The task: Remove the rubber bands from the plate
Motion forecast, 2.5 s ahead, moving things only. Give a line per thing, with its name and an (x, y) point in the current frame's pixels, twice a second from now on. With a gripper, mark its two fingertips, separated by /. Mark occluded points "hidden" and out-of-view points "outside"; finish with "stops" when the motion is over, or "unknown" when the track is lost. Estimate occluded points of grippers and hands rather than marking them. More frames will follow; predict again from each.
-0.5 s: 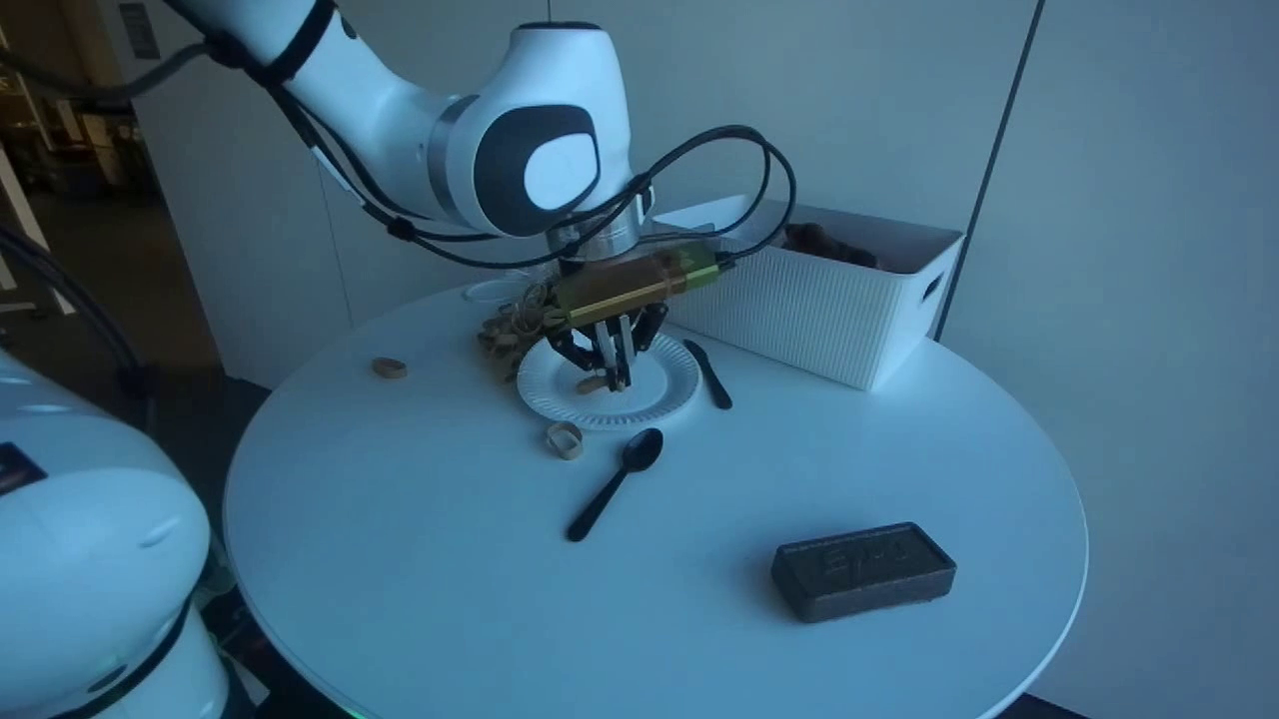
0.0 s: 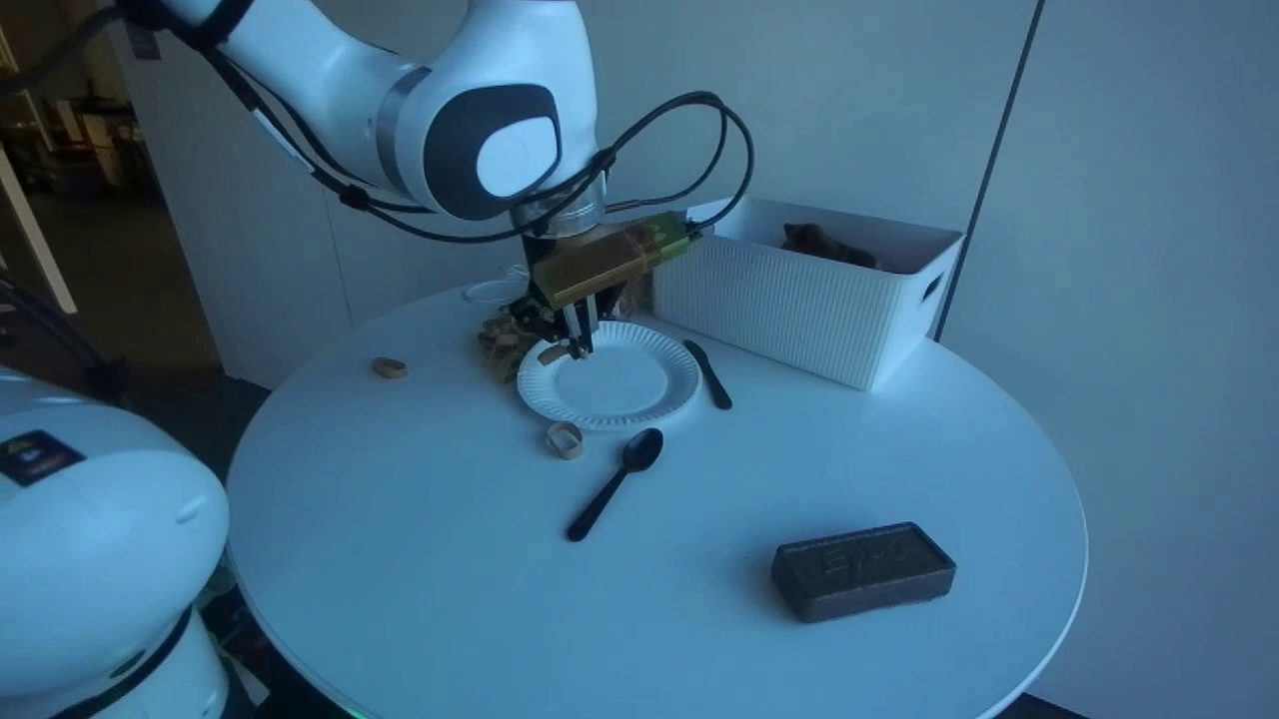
tan rubber band: (556, 354) (501, 324) (468, 320) (467, 329) (472, 340) (476, 350)
gripper: (586, 349)/(574, 354) (533, 313)/(523, 320) (493, 311)/(484, 317) (496, 309)/(471, 328) (552, 299)/(493, 329) (633, 372)/(558, 387)

